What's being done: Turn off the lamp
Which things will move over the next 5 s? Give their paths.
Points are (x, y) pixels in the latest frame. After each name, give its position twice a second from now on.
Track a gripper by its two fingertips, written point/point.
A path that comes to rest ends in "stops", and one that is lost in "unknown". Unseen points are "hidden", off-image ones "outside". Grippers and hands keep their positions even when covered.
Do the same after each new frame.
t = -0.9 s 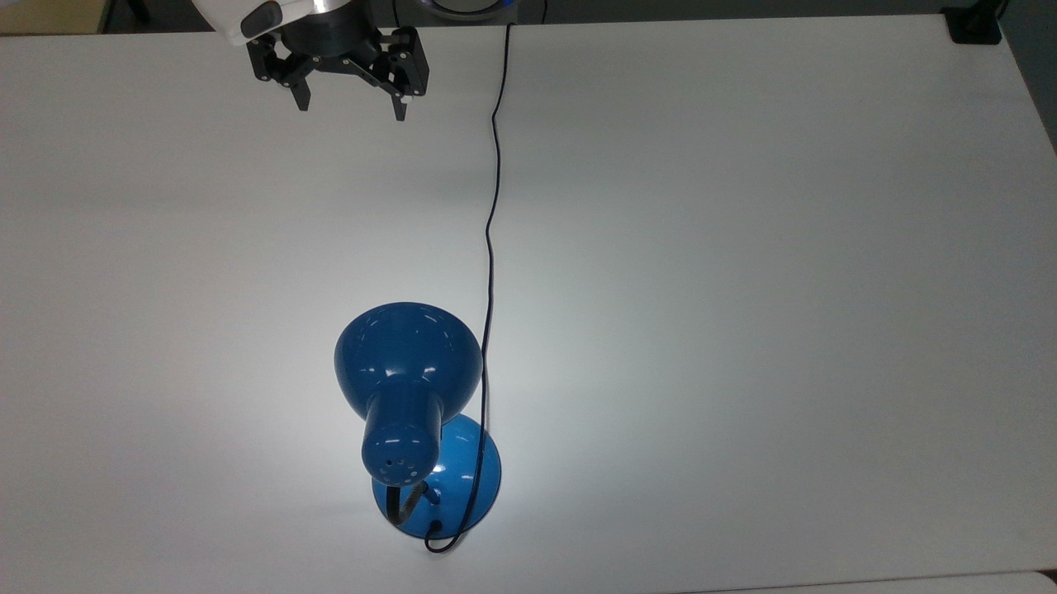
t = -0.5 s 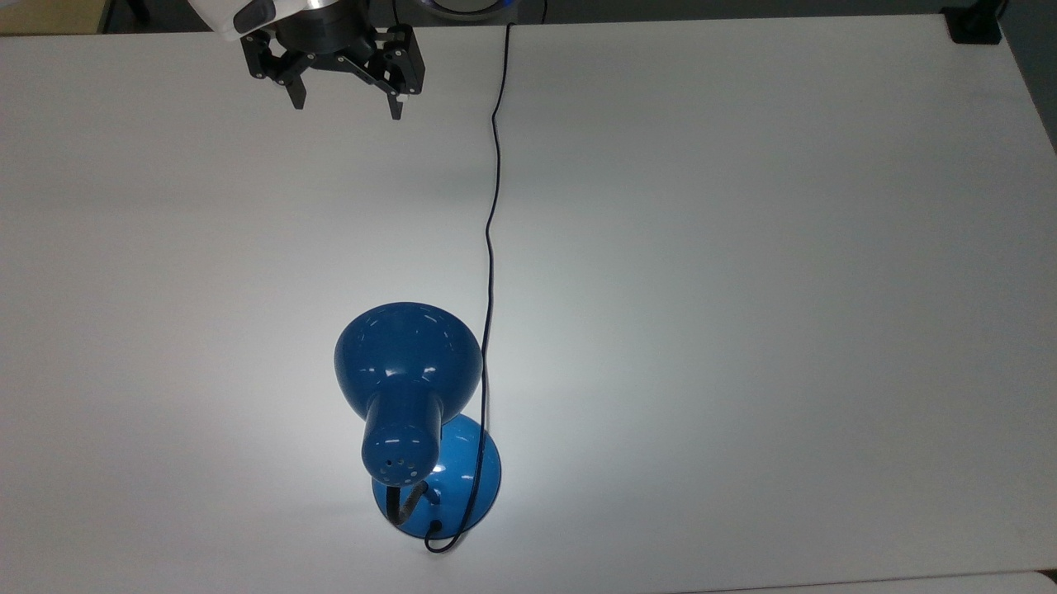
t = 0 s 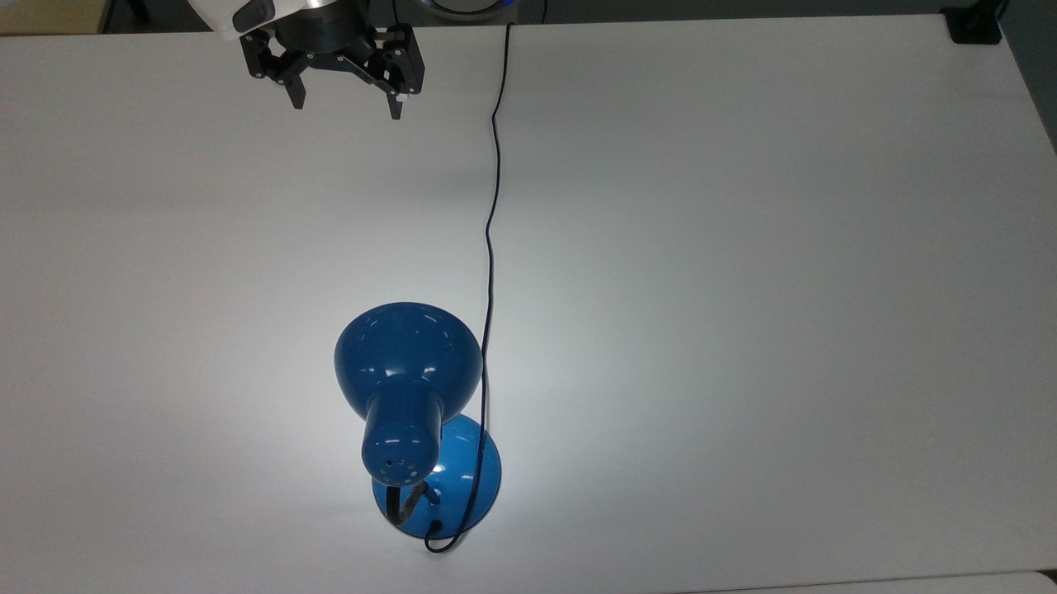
gripper: (306, 106)/(394, 115) (306, 106)/(393, 114) (305, 106)/(393, 114) (298, 112)/(387, 113) (331, 170)/(381, 166) (394, 299)/(395, 299) (417, 401)/(418, 401) (436, 448)/(436, 448) (443, 449)/(444, 449) (443, 445)/(444, 445) (441, 423)/(442, 423)

